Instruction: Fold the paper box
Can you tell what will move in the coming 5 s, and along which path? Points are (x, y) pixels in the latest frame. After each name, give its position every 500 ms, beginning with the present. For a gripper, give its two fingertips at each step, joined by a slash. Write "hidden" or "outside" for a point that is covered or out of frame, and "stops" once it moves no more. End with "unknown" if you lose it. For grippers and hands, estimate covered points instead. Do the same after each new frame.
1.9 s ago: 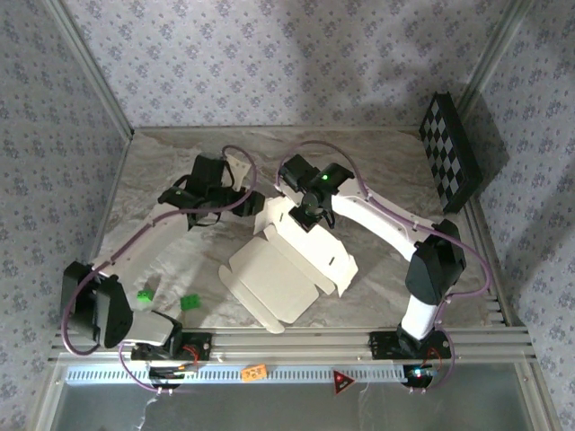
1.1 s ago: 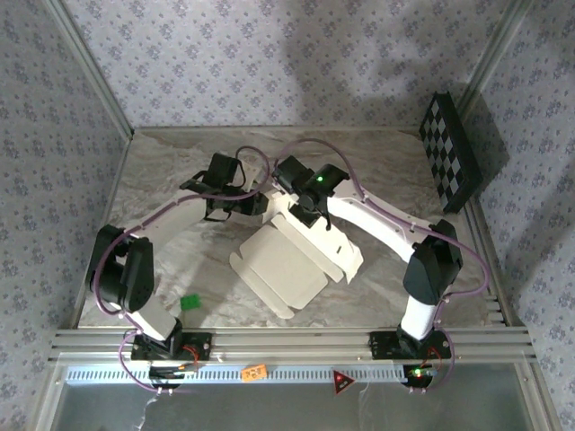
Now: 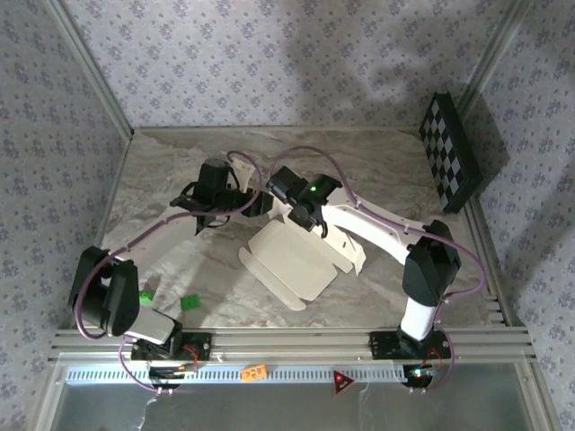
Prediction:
robot's left gripper: (261, 196)/(272, 199) (273, 197)/(279, 199) (280, 200)/(281, 201) (281, 205)/(283, 206) (282, 207)/(284, 208) (282, 208)/(285, 209) (264, 191)/(277, 198) (263, 194)/(272, 198) (271, 197)/(273, 198) (275, 193)/(277, 193) (279, 191)/(282, 192)
robot's right gripper: (313, 208)/(313, 208) (312, 208)/(312, 207) (310, 209)/(313, 206) (306, 205)/(316, 198) (310, 210)/(320, 207) (312, 215)/(320, 214) (311, 214)/(319, 213) (310, 215)/(318, 213) (310, 214)/(318, 213) (317, 208)/(324, 207) (321, 206)/(327, 205)

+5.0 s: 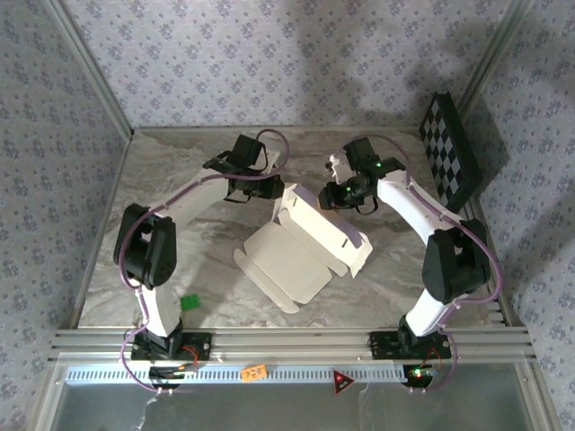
purple and white paper box: (303, 248) (299, 251) (296, 251) (296, 252) (294, 251) (294, 251) (291, 250) (291, 249) stops
robot's left gripper: (279, 191)/(282, 192) (274, 201)/(276, 201) (273, 210)/(276, 210) (274, 214)/(279, 214) (258, 217)/(271, 221) (252, 218)/(265, 225) (268, 214)/(279, 224) (275, 216)/(282, 224) (264, 210)/(274, 220) (271, 203)/(279, 211) (281, 206)/(282, 208)
robot's right gripper: (321, 206)/(327, 205) (313, 212)/(320, 211) (308, 216)/(315, 215) (307, 217)/(313, 216) (305, 217)/(312, 215) (305, 217)/(311, 216) (303, 218)/(309, 217) (304, 216)/(310, 215) (305, 215)/(311, 214) stops

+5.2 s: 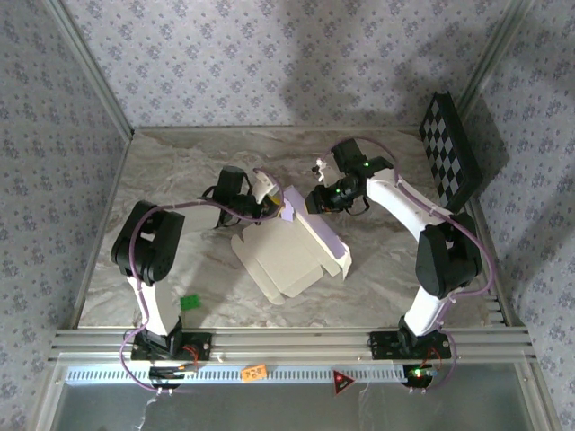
purple and white paper box: (291, 244) (295, 248) (286, 267) (277, 275) (270, 269) (272, 268) (273, 268) (270, 268) (274, 267) (279, 260) (285, 251)
robot's left gripper: (282, 206)/(283, 207) (281, 211)/(281, 211) (271, 224)/(271, 224) (262, 230)/(267, 235) (267, 223)/(269, 224) (267, 220)/(270, 222) (271, 221)/(271, 222) (263, 217)/(271, 222) (262, 218)/(265, 219) (259, 214)/(261, 214) (242, 209)/(258, 215)
robot's right gripper: (307, 212)/(315, 211) (306, 212)/(318, 213) (298, 226)/(307, 225) (287, 238)/(296, 238) (285, 237)/(294, 236) (285, 234)/(293, 234) (282, 233)/(290, 232) (279, 235)/(287, 234) (278, 234)/(286, 233) (286, 222)/(298, 221) (314, 210)/(329, 209)

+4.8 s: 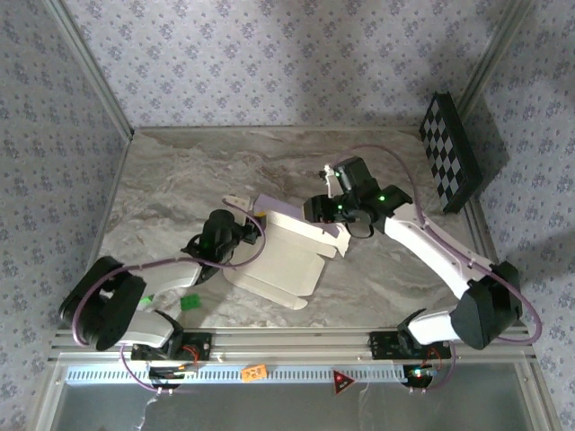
purple and white paper box: (285, 251) (285, 251) (285, 251) (287, 253) (292, 254) (299, 251) (299, 253) (298, 252) (295, 249) stops
robot's left gripper: (248, 209)/(262, 213) (228, 195)/(247, 198) (251, 200)/(266, 200) (257, 206)/(268, 204) (256, 212)/(268, 209) (252, 226)/(266, 223) (240, 223)/(258, 221) (247, 220)/(263, 219) (250, 220)/(265, 219) (253, 221)/(265, 220) (255, 223)/(268, 221)
robot's right gripper: (306, 212)/(319, 211) (320, 210)/(334, 212) (313, 218)/(333, 226) (309, 220)/(325, 228) (314, 216)/(321, 221) (309, 204)/(314, 208) (303, 203)/(314, 211) (299, 202)/(314, 211) (297, 200)/(307, 206) (290, 198)/(295, 205) (286, 200)/(291, 207)

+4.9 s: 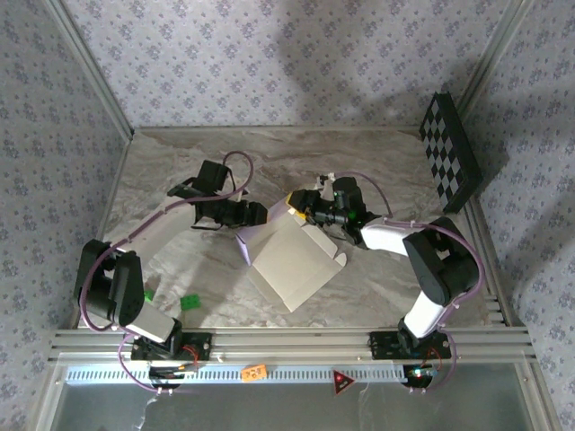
robot's left gripper: (255, 222)/(267, 220) (257, 223)/(270, 221) (251, 222)/(268, 221) (249, 220)/(272, 223) (260, 218)/(283, 223) (265, 223)/(280, 227) stops
robot's right gripper: (286, 200)/(292, 207) (284, 200)/(285, 201) (280, 206)/(280, 207) (288, 209)/(297, 218) (317, 204)/(329, 213) (308, 220)/(320, 225) (296, 218)/(306, 223) (293, 217)/(303, 221) (293, 217)/(301, 221) (289, 216)/(297, 220) (281, 224)/(291, 229)

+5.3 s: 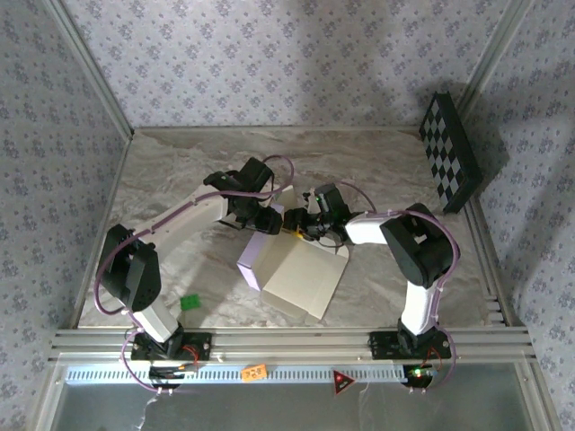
purple and white paper box: (291, 256) (291, 256) (291, 257) (292, 261) (292, 263) (291, 264) (290, 264) (287, 265) (284, 269) (282, 259) (289, 250)
robot's right gripper: (279, 225)/(289, 230) (281, 231)/(286, 234) (284, 238)/(285, 238) (285, 239)/(287, 239) (303, 215)/(312, 216) (298, 206)/(307, 198) (291, 205)/(295, 200) (293, 207)/(293, 206) (295, 216)/(295, 216) (290, 207)/(290, 207) (292, 200)/(292, 200)

